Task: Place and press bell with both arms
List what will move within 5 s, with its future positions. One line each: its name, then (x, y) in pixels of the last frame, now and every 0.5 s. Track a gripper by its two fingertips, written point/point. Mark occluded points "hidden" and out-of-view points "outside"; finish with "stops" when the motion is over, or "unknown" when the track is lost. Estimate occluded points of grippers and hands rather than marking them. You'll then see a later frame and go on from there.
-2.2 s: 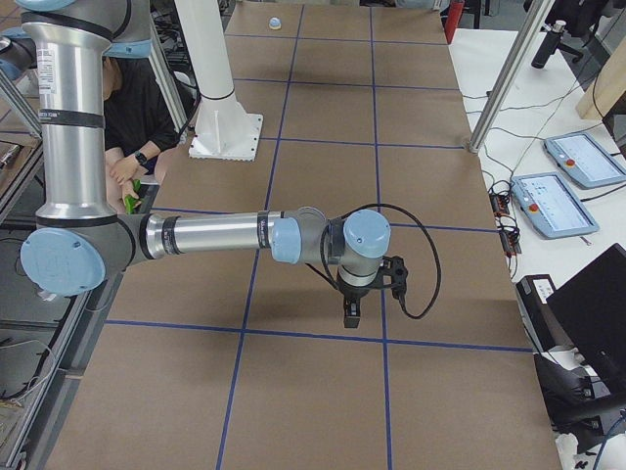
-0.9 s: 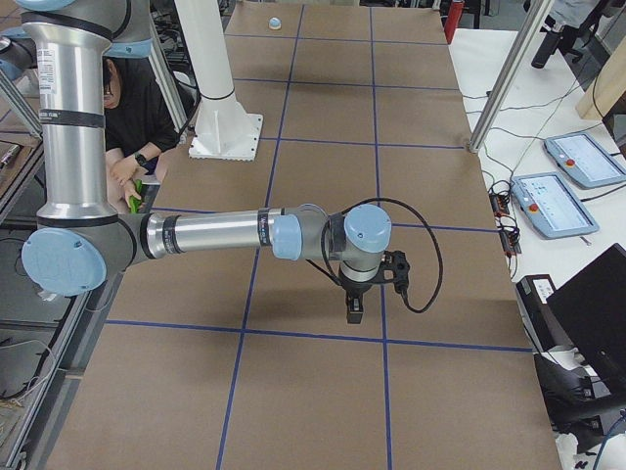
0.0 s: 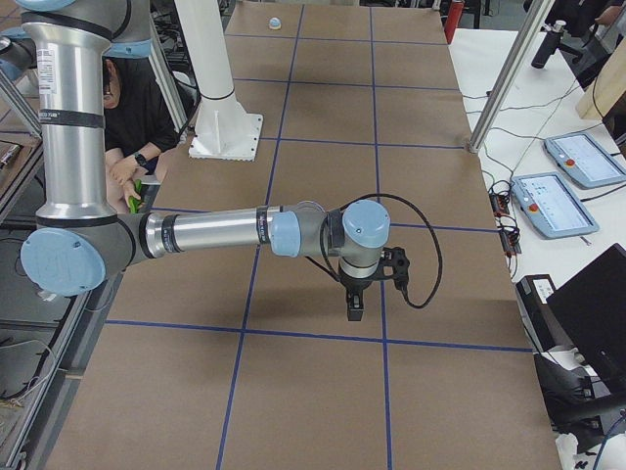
robot's left gripper: outside outside outside/(324, 5) outside/(309, 6) (278, 16)/(294, 20) (271, 24)/(287, 26) (271, 23)/(286, 25) (270, 22)/(286, 23) (270, 22)/(285, 23) (271, 22)/(283, 23) (272, 17)/(282, 18)

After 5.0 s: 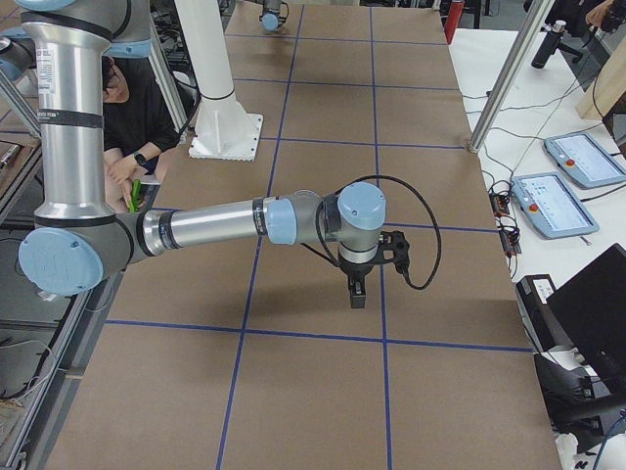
small blue and white bell: hidden hidden hidden hidden hidden hidden hidden hidden hidden (370, 56) (373, 74)
robot's left gripper: (271, 18)/(282, 18) outside/(283, 0) outside outside (259, 6)/(268, 12) (265, 26)/(276, 31) (287, 28)/(298, 34) (320, 25)/(329, 34) (348, 36)/(356, 44) (368, 49)/(373, 56) (380, 66)/(382, 73)

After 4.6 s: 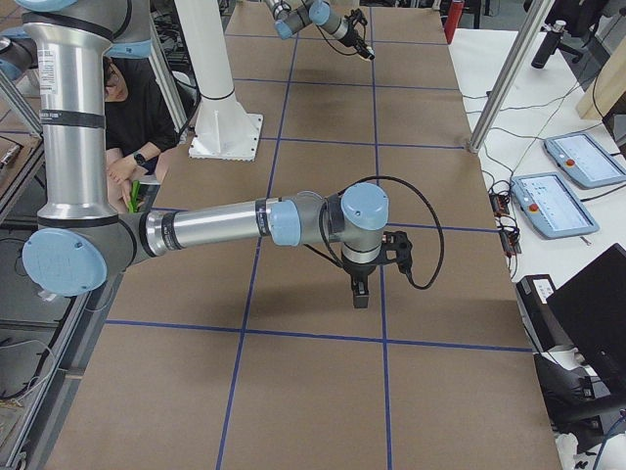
small blue and white bell: (370, 56) (374, 78) (377, 97) (377, 113) (378, 124) hidden hidden hidden hidden (375, 144) (375, 144)
robot's left gripper: (371, 50)/(375, 58) (381, 70)/(382, 77) (381, 98)/(381, 104) (380, 117)/(380, 124) (384, 124)/(384, 133) (384, 133)/(383, 142) (383, 136)/(382, 145) (381, 133)/(380, 146) (401, 117)/(398, 130) (420, 89)/(417, 101) (414, 59)/(410, 70)
robot's right gripper: (355, 269)/(359, 303) (356, 268)/(361, 301) (361, 250)/(367, 280) (382, 216)/(386, 244) (386, 197)/(389, 224) (387, 193)/(390, 219) (387, 189)/(390, 215) (388, 186)/(390, 212) (391, 167)/(394, 191) (399, 140)/(400, 157) (395, 126)/(395, 126)

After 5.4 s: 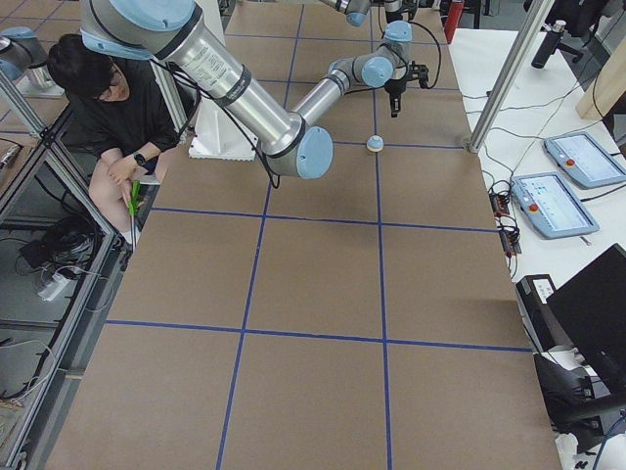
robot's left gripper: (401, 40)/(397, 50) (393, 23)/(389, 32) (387, 9)/(382, 19) (383, 2)/(378, 13) (381, 2)/(376, 13) (381, 2)/(376, 13) (381, 2)/(376, 13) outside/(372, 7) outside outside outside
robot's right gripper: (394, 117)/(394, 117) (391, 123)/(391, 123) (381, 127)/(381, 127) (378, 138)/(378, 138) (377, 141)/(377, 141) (376, 141)/(376, 141) (384, 130)/(384, 130) (373, 146)/(376, 159) (369, 190)/(378, 212) (348, 263)/(358, 292) (335, 294)/(339, 327)

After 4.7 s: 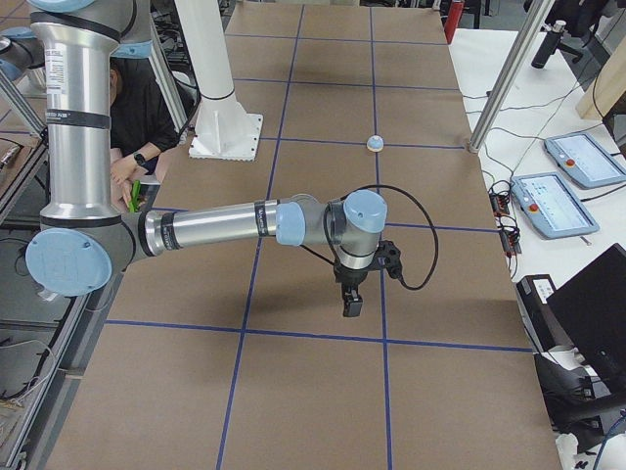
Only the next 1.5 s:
robot's right gripper: (341, 281)/(348, 312) (332, 297)/(335, 331) (330, 297)/(331, 332) (329, 297)/(329, 332)

